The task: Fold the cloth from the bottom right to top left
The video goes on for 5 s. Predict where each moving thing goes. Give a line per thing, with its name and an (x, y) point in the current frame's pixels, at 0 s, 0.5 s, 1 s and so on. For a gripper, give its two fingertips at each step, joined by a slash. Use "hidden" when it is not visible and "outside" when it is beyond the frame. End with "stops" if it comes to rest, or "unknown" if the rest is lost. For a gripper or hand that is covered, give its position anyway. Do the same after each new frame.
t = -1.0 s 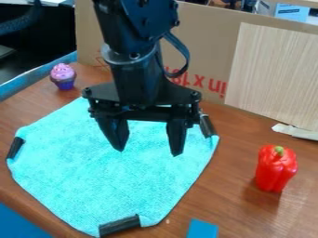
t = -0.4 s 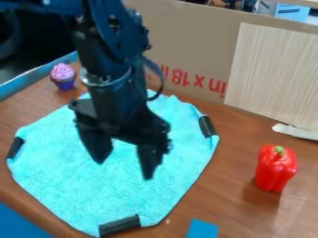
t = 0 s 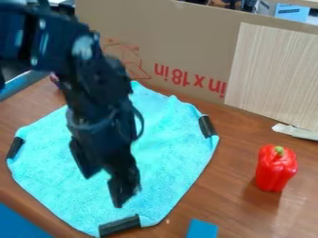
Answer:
turquoise cloth with black tape: (112, 157) (112, 157) (112, 157) (112, 161) (111, 162) (110, 156) (112, 150) (113, 142) (111, 125) (113, 120) (112, 117)
black robot gripper: (87, 178)/(118, 207) (98, 201)/(125, 231) (101, 213)/(128, 236) (106, 227)/(120, 236) (107, 225)/(112, 226) (100, 186)/(105, 189) (98, 137)/(102, 139) (98, 107)/(102, 109) (102, 84)/(106, 86) (107, 80)/(111, 83) (109, 78)/(113, 80)

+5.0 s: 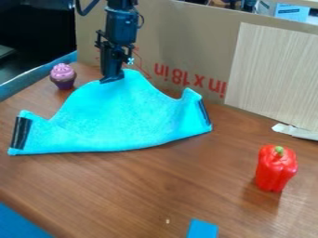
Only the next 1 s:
black robot gripper: (109, 78)/(113, 80) (104, 85)/(116, 94) (98, 66)/(119, 74)

